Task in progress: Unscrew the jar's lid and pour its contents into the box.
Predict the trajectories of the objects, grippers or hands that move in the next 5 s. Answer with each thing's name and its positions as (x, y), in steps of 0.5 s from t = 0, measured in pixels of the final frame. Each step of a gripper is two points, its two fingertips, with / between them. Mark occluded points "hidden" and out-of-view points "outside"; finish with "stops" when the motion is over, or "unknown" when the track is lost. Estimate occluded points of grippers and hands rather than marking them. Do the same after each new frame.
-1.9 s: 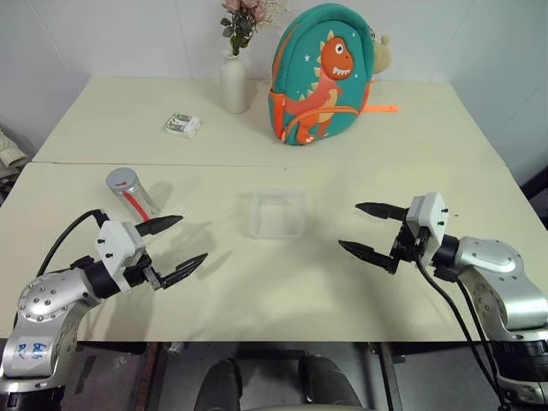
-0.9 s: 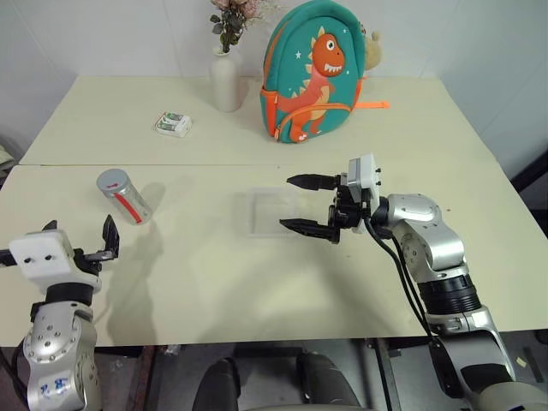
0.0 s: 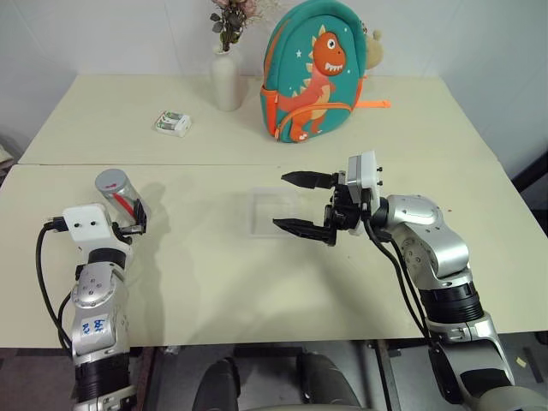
silver jar with red stripe: (124, 198) (123, 197) (136, 199) (194, 204) (238, 210) (245, 213) (246, 212) (251, 219) (252, 225) (249, 226) (242, 217)
gray jar lid with red arrow: (111, 182) (111, 182) (127, 182) (188, 184) (233, 190) (241, 193) (241, 191) (247, 197) (249, 202) (247, 204) (239, 195)
left gripper: (99, 204)/(139, 198) (103, 193)/(137, 188) (119, 191)/(153, 190) (184, 191)/(205, 208) (232, 194)/(247, 221) (239, 197)/(257, 223) (241, 195)/(262, 218) (256, 205)/(270, 227) (258, 210)/(271, 235) (256, 211)/(268, 237) (247, 202)/(262, 225)
right gripper: (281, 177)/(272, 220) (272, 189)/(268, 238) (274, 185)/(268, 232) (247, 174)/(238, 220) (222, 169)/(212, 212) (224, 170)/(210, 209) (224, 177)/(215, 204) (226, 184)/(226, 214) (226, 185)/(234, 222) (224, 179)/(238, 225) (219, 168)/(222, 212)

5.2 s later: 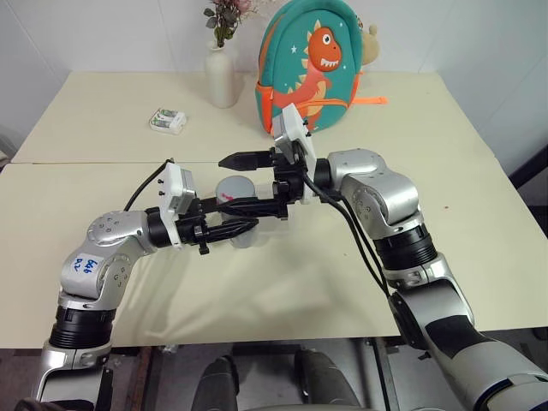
right gripper: (218, 164)/(216, 207) (235, 159)/(233, 198) (271, 147)/(265, 179) (234, 147)/(232, 188) (218, 163)/(213, 204) (217, 169)/(213, 209) (233, 166)/(227, 204) (263, 157)/(255, 189) (246, 156)/(243, 189) (219, 172)/(212, 208) (225, 170)/(218, 205)

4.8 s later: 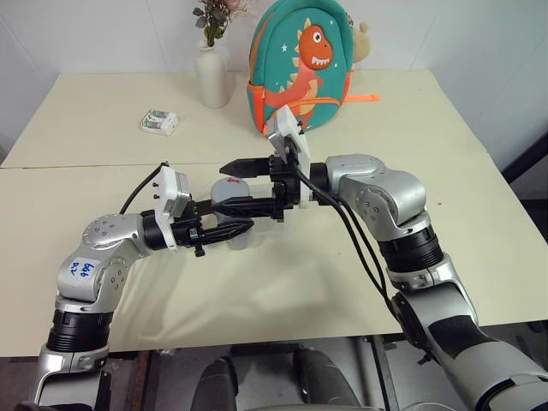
silver jar with red stripe: (234, 216) (232, 215) (234, 217) (235, 218) (234, 217) (234, 217) (231, 214) (222, 211) (219, 207) (216, 205) (213, 197)
gray jar lid with red arrow: (230, 192) (228, 191) (231, 194) (231, 194) (231, 194) (231, 194) (239, 185) (285, 161) (311, 185) (326, 203) (329, 209)
left gripper: (241, 200)/(254, 223) (239, 200)/(253, 221) (241, 202)/(254, 224) (241, 203)/(254, 225) (241, 203)/(254, 225) (241, 202)/(254, 225) (238, 200)/(253, 222) (229, 196)/(244, 218) (226, 193)/(242, 215) (222, 192)/(239, 213) (220, 184)/(234, 205)
right gripper: (219, 170)/(211, 206) (233, 170)/(228, 204) (255, 161)/(247, 192) (253, 156)/(250, 187) (236, 166)/(235, 197) (227, 175)/(225, 202) (231, 173)/(226, 195) (285, 149)/(271, 166) (311, 175)/(298, 189) (331, 191)/(313, 206) (335, 189)/(317, 208)

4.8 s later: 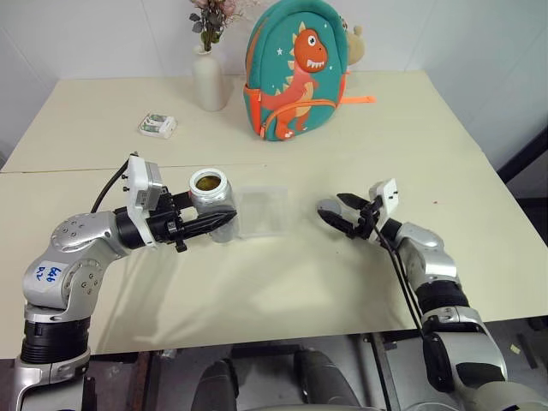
silver jar with red stripe: (215, 205) (211, 187) (206, 168) (214, 143) (226, 141) (239, 138) (168, 150) (111, 192) (97, 205) (92, 211) (91, 212)
small brown pellet: hidden hidden hidden hidden hidden (270, 221) (265, 219) (264, 219) (263, 219) stops
small brown pellet: hidden hidden hidden hidden hidden (286, 212) (281, 210) (279, 210) stops
left gripper: (221, 192)/(237, 212) (219, 173)/(230, 193) (217, 154)/(223, 174) (226, 127)/(226, 152) (240, 127)/(236, 155) (253, 127)/(246, 159) (158, 137)/(182, 150) (95, 184)/(126, 182) (76, 200)/(124, 198) (74, 220)/(123, 223) (109, 221)/(152, 246)
right gripper: (337, 194)/(317, 210) (333, 181)/(317, 205) (329, 167)/(317, 201) (329, 163)/(318, 199) (328, 162)/(316, 194) (328, 161)/(314, 190) (320, 163)/(308, 194) (300, 164)/(293, 201) (290, 166)/(287, 207) (290, 170)/(286, 211) (295, 177)/(293, 219)

